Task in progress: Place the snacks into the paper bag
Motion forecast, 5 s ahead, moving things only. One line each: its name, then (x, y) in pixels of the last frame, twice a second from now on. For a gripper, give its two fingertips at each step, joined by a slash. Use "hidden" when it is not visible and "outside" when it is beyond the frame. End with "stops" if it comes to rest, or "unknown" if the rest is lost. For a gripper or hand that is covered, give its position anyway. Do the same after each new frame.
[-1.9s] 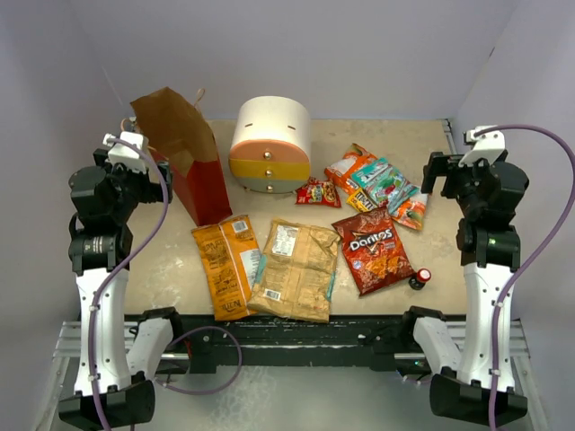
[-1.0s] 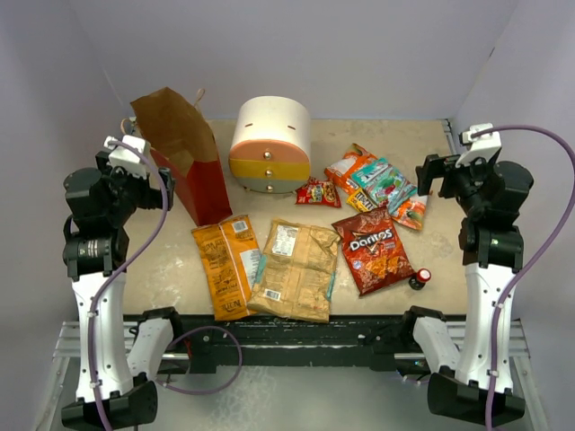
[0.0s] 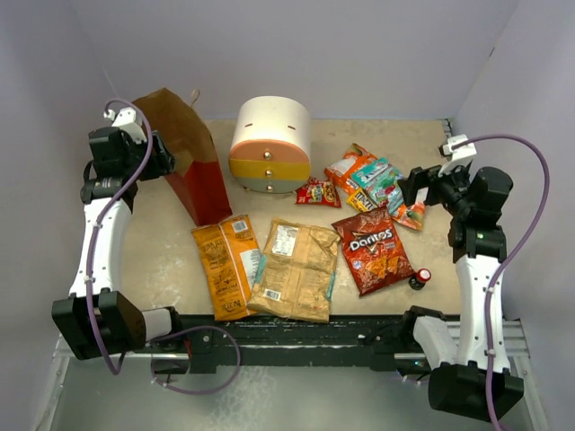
red paper bag: (184, 154) (185, 154) (192, 154) (203, 153) (206, 152) (208, 150) (204, 152) stops
robot's left gripper: (156, 163)/(175, 159) (172, 151)/(173, 151) (188, 153)/(188, 153) (196, 150)/(196, 150) (195, 151)/(195, 151) (188, 147)/(188, 147) (182, 154)/(185, 154) (157, 139)/(178, 143) (150, 147)/(179, 160) (161, 177)/(188, 199) (182, 196)/(202, 223)
robot's right gripper: (400, 179)/(434, 168) (398, 181)/(432, 169) (396, 182)/(429, 170) (396, 183)/(429, 170) (395, 183)/(428, 171) (395, 185)/(426, 172) (394, 185)/(426, 173) (392, 188)/(422, 173) (343, 216)/(362, 194) (319, 232)/(328, 212) (321, 244)/(327, 227)

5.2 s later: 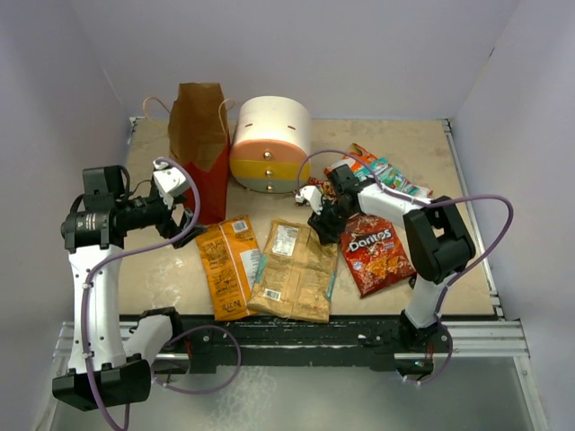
gold snack bag: (296, 271) (295, 271) (312, 244) (320, 221) (323, 186) (328, 180) (331, 177) (324, 178) (277, 134) (209, 95) (178, 81)
robot's left gripper: (189, 200)/(207, 227) (202, 201)/(217, 230) (241, 199)/(249, 229) (258, 176)/(268, 204) (273, 162)/(280, 190) (296, 166)/(299, 186) (308, 173)/(308, 184) (303, 184)/(303, 185) (260, 141)/(261, 143) (196, 103)/(198, 105) (163, 91)/(166, 92)
robot's right gripper: (321, 244)/(325, 231) (321, 237)/(321, 237) (326, 208)/(326, 207) (332, 189)/(332, 188) (343, 148)/(344, 148) (350, 132)/(350, 131) (348, 131)/(349, 130) (347, 141)/(348, 140) (344, 154)/(355, 139) (349, 152)/(361, 137) (348, 155)/(361, 139)

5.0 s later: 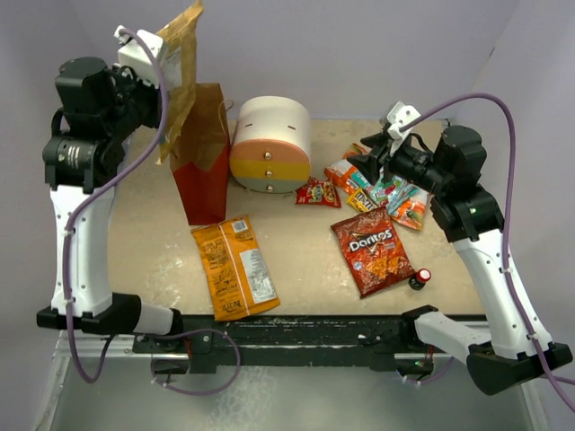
gold snack bag: (176, 81) (188, 102) (190, 84) (215, 116) (253, 156) (286, 186) (306, 169) (307, 173) (303, 176) (260, 146) (197, 108)
robot's left gripper: (164, 92)/(167, 93) (176, 116)/(178, 117) (174, 97)/(176, 98) (179, 115)/(180, 118) (251, 166)/(252, 168) (276, 184)/(276, 186) (252, 143)/(262, 182) (279, 156)/(281, 184) (282, 179)/(282, 179) (240, 148)/(240, 148) (177, 112)/(177, 112)
robot's right gripper: (348, 155)/(361, 139) (347, 160)/(359, 144) (332, 162)/(344, 143) (317, 153)/(330, 112) (332, 172)/(344, 123) (307, 183)/(308, 176) (326, 167)/(326, 167) (324, 172)/(324, 172) (323, 176)/(323, 170) (332, 169)/(341, 145) (338, 165)/(350, 140)

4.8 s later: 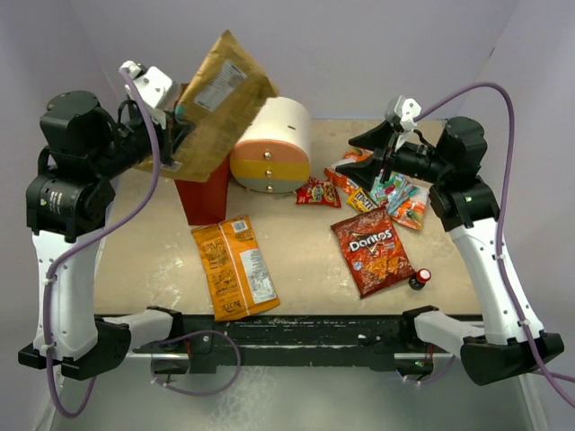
gold snack bag: (208, 113) (176, 97) (179, 95) (179, 86) (183, 101) (187, 115) (193, 133) (195, 139) (197, 143) stops
robot's left gripper: (194, 122)/(194, 122) (168, 102)/(168, 102) (170, 95)/(170, 95) (172, 91)/(172, 91) (176, 111)/(176, 111) (182, 115)/(182, 115) (190, 136)/(190, 136) (188, 141)/(188, 141) (196, 148)/(197, 148) (195, 143)/(199, 144) (169, 113)/(199, 121)

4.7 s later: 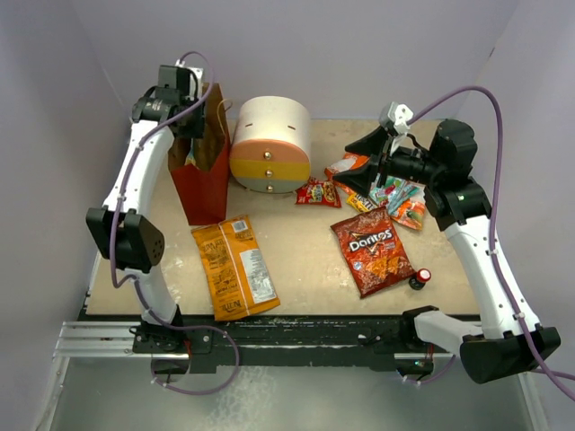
orange snack bag: (234, 268) (234, 268) (234, 268) (234, 268) (235, 269) (237, 272) (238, 273) (239, 273) (245, 275) (261, 278) (266, 279)
robot's left gripper: (188, 132)/(201, 134) (171, 134)/(203, 154) (187, 225)/(205, 252) (182, 242)/(200, 268) (181, 239)/(199, 263) (190, 235)/(206, 260) (189, 227)/(208, 249) (191, 229)/(207, 246) (202, 241)/(212, 258) (235, 238)/(241, 257) (269, 217)/(273, 243)
robot's right gripper: (333, 174)/(345, 148) (330, 183)/(341, 157) (291, 248)/(292, 221) (258, 291)/(253, 267) (249, 293)/(244, 274) (264, 296)/(263, 289) (277, 281)/(276, 275) (277, 280)/(276, 273) (279, 279)/(278, 273) (305, 233)/(306, 225) (322, 231)/(324, 221)

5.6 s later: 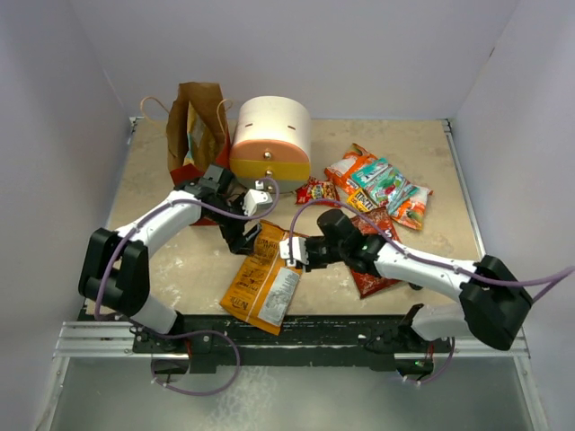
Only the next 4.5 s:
orange snack bag: (266, 278) (267, 278) (269, 279) (269, 278) (269, 269) (270, 258) (279, 245) (287, 228) (293, 213) (295, 208)
robot's left gripper: (245, 233)/(254, 254) (251, 241)/(263, 257) (261, 227)/(274, 241) (271, 229)/(273, 232) (275, 216)/(275, 216) (280, 217)/(280, 217) (279, 210)/(279, 226) (277, 194)/(275, 228) (284, 194)/(284, 222) (292, 193)/(293, 210)
robot's right gripper: (294, 262)/(294, 255) (290, 265)/(289, 259) (301, 262)/(300, 256) (306, 253)/(306, 248) (308, 229)/(312, 209) (292, 233)/(295, 214) (297, 220)/(297, 219) (311, 203)/(311, 203) (315, 183)/(316, 183) (317, 182)/(317, 182)

